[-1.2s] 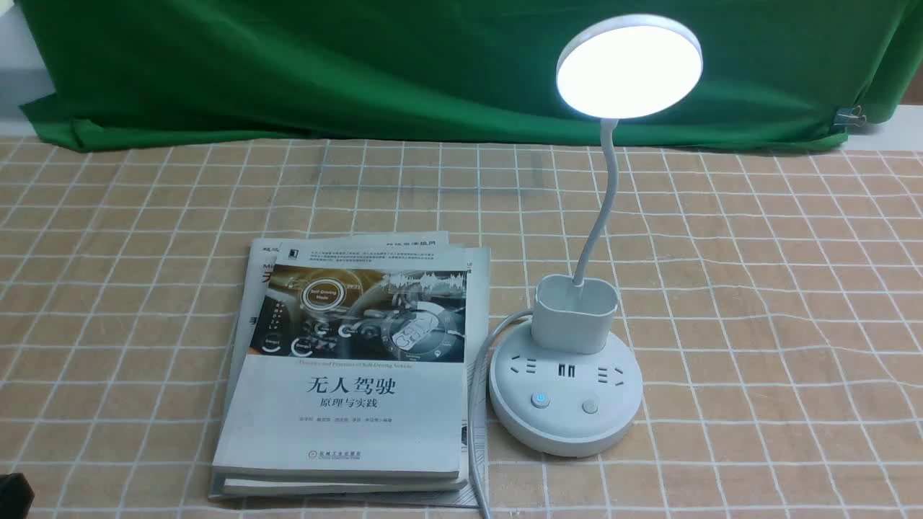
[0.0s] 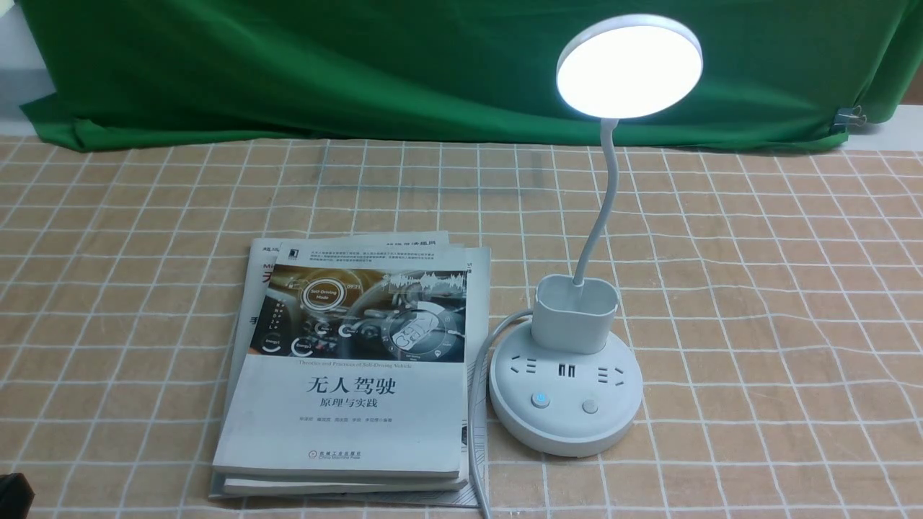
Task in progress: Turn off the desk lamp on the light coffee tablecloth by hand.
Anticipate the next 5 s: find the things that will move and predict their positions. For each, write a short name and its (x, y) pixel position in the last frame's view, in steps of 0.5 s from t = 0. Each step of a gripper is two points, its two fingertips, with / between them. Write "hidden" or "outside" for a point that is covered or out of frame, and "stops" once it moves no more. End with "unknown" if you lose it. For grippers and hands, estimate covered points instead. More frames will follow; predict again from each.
robot's right gripper: outside outside outside outside (633, 412)/(638, 411) (596, 391)/(603, 389) (600, 383)/(604, 382) (595, 399)/(598, 398) (597, 398)/(601, 397) (590, 399)/(594, 398) (595, 372)/(599, 371)

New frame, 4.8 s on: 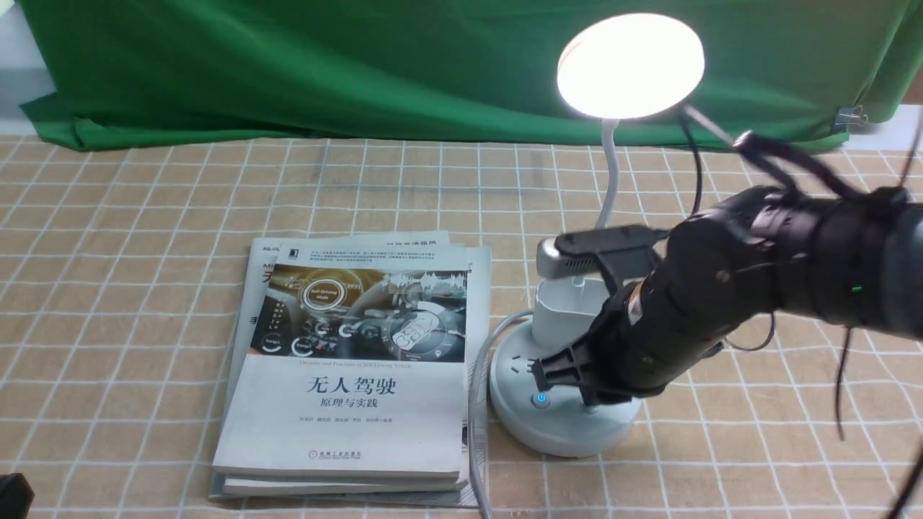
robot's right gripper: (593, 387)/(597, 386) (591, 396)/(595, 395) (591, 377)/(595, 376) (638, 371)/(644, 369) (750, 407)/(759, 403) (864, 336)/(867, 335) outside outside outside stops

